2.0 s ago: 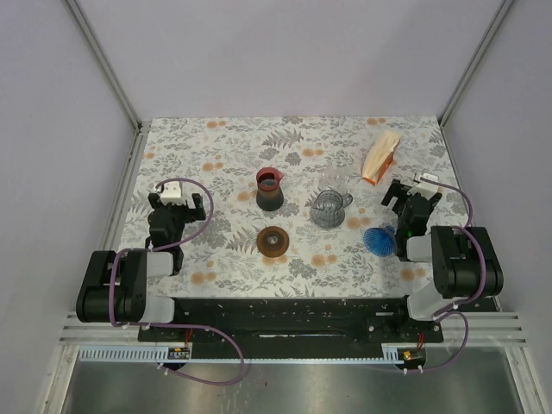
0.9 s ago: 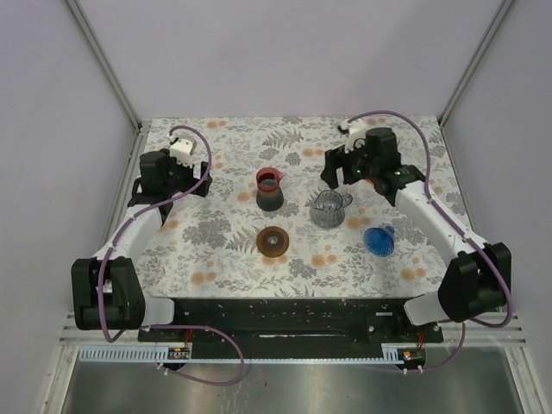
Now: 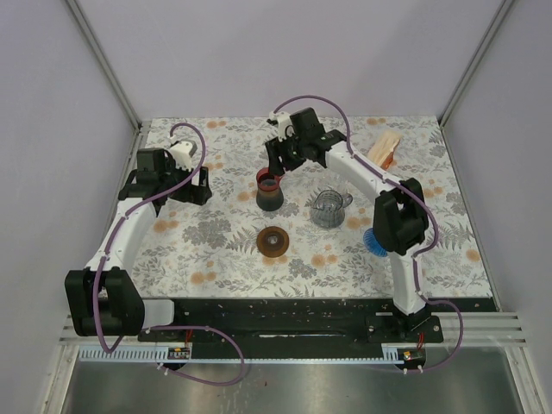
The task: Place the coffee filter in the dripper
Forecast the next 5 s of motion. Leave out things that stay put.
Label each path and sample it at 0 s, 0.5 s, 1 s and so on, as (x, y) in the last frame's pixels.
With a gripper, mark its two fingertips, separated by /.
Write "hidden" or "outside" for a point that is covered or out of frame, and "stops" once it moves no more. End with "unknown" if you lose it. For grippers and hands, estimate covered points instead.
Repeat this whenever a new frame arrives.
dark carafe with red rim: (269, 190) (261, 196) (254, 203) stops
clear glass dripper: (334, 179) (334, 179) (334, 179) (334, 179) (334, 179) (334, 179) (323, 156) (283, 143) (268, 173) (261, 180) (258, 183)
robot's left gripper: (185, 187)/(211, 193) (186, 188)/(211, 194) (186, 188)/(211, 195) (186, 188)/(211, 195) (186, 188)/(211, 195) (186, 188)/(211, 195) (185, 189)/(210, 196) (177, 161)/(204, 171) (216, 155)/(235, 175) (239, 172)/(244, 181) (239, 179)/(241, 183)
robot's right gripper: (269, 173)/(282, 165) (268, 180)/(269, 179) (259, 190)/(261, 188) (258, 182)/(274, 170) (336, 162)/(360, 163) (336, 177)/(347, 180) (331, 159)/(333, 159) (298, 154)/(298, 152) (280, 184)/(279, 183) (275, 188)/(274, 187) (274, 191)/(273, 190)

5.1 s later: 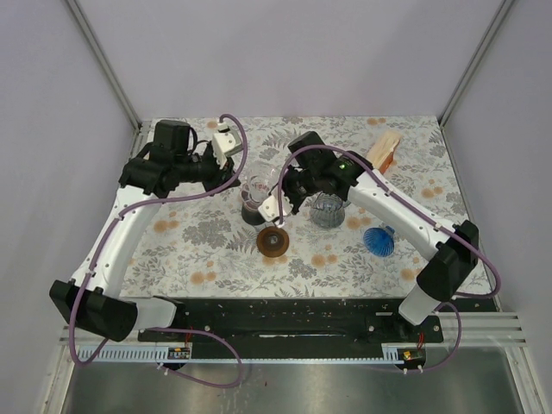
clear glass dripper: (258, 183) (253, 184) (254, 182) (250, 181) (247, 180) stops
robot's left gripper: (240, 179)/(241, 183) (238, 182)/(240, 186) (236, 181)/(238, 184) (232, 181)/(234, 184) (224, 180)/(226, 183) (217, 178)/(220, 180) (218, 181)/(221, 183) (211, 175)/(228, 194) (194, 159)/(219, 177) (166, 163)/(197, 168) (167, 167)/(198, 172)
robot's right gripper: (274, 192)/(273, 190) (274, 191)/(268, 180) (271, 190)/(261, 169) (269, 189)/(258, 168) (267, 187)/(257, 165) (267, 187)/(257, 165) (267, 188)/(258, 165) (267, 191)/(257, 162) (321, 112)/(344, 102) (379, 122)/(393, 126) (386, 132)/(393, 134)

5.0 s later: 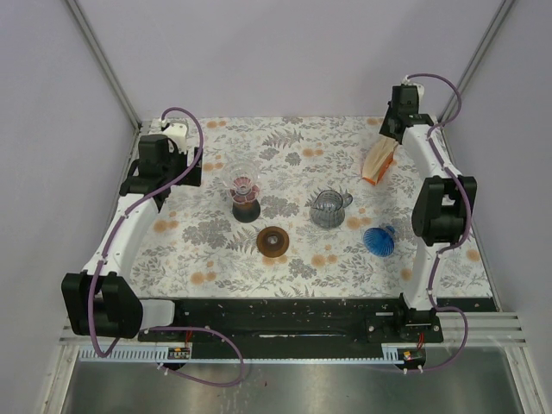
white paper coffee filter: (379, 155) (379, 155) (379, 155) (379, 155) (382, 149) (372, 141) (316, 136) (276, 134) (274, 137) (272, 140) (244, 149)
robot's left gripper: (167, 167)/(198, 172) (166, 167)/(197, 172) (166, 167)/(196, 172) (166, 167)/(197, 172) (169, 169)/(199, 173) (173, 165)/(203, 172) (212, 135)/(240, 155) (254, 142)/(277, 170) (249, 134)/(266, 151) (252, 139)/(252, 139) (233, 140)/(233, 140)
robot's right gripper: (387, 131)/(393, 133) (386, 136)/(392, 137) (383, 141)/(388, 142) (385, 141)/(385, 141) (391, 134)/(391, 134) (390, 114)/(390, 114) (310, 119)/(310, 119) (280, 125)/(280, 125) (275, 124)/(275, 124) (270, 127)/(270, 127) (244, 149)/(261, 145)

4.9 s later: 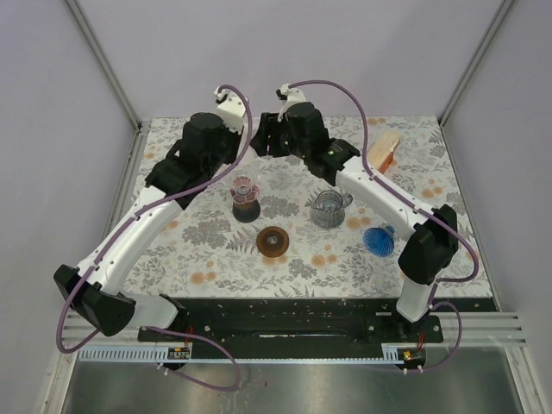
white paper coffee filter: (247, 148) (234, 151) (232, 156) (236, 160) (241, 165) (241, 167) (243, 167) (242, 168) (239, 171) stops
robot's left gripper: (235, 139)/(235, 139) (221, 151)/(221, 151) (222, 160)/(222, 160) (227, 170)/(227, 170) (216, 174)/(231, 176) (214, 169)/(233, 173) (207, 166)/(236, 171) (191, 152)/(221, 159) (198, 183)/(217, 194) (199, 173)/(219, 183) (208, 167)/(226, 172)
robot's right gripper: (251, 143)/(267, 141) (235, 161)/(254, 155) (247, 153)/(247, 153) (254, 155)/(254, 155) (256, 163)/(256, 163) (253, 168)/(253, 168) (246, 163)/(261, 158) (247, 151)/(250, 149) (241, 174)/(241, 174) (239, 183)/(239, 183) (238, 184)/(238, 184)

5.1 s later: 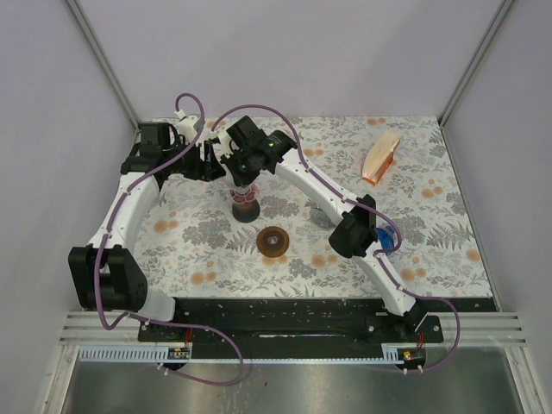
robot's left gripper: (210, 169)/(225, 172) (210, 169)/(223, 171) (212, 168)/(227, 171) (210, 155)/(229, 161) (218, 161)/(235, 168) (216, 164)/(230, 169) (212, 161)/(234, 171) (208, 147)/(233, 159) (182, 144)/(211, 153) (175, 158)/(204, 165) (171, 156)/(200, 163)
robot's right gripper: (237, 184)/(237, 184) (234, 177)/(235, 176) (239, 161)/(245, 155) (244, 160)/(255, 151) (251, 163)/(264, 155) (249, 167)/(263, 158) (246, 165)/(262, 155) (272, 131)/(294, 121) (333, 152)/(354, 150) (331, 185)/(348, 180) (333, 195)/(337, 194)

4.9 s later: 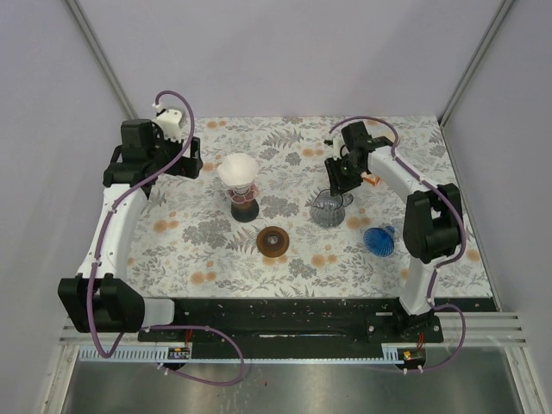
grey glass pitcher: (329, 208) (320, 198) (311, 198) stops
brown wooden ring: (273, 241) (273, 241) (273, 241) (273, 241) (273, 241) (273, 241) (270, 245) (265, 234) (265, 194) (265, 197) (267, 191)
robot's left gripper: (172, 156)/(201, 163) (170, 155)/(199, 162) (168, 155)/(197, 161) (167, 155)/(196, 161) (162, 154)/(192, 161) (160, 154)/(190, 160) (159, 154)/(189, 160) (179, 152)/(203, 170) (238, 171)/(242, 212) (252, 196)/(252, 199) (252, 188)/(253, 192)
robot's right gripper: (332, 195)/(340, 192) (333, 192)/(334, 192) (323, 191)/(325, 190) (315, 185)/(329, 178) (274, 227)/(284, 220) (274, 236)/(283, 231) (277, 234)/(277, 234) (261, 234)/(261, 234) (266, 185)/(266, 185) (261, 190)/(261, 190) (277, 170)/(289, 161)

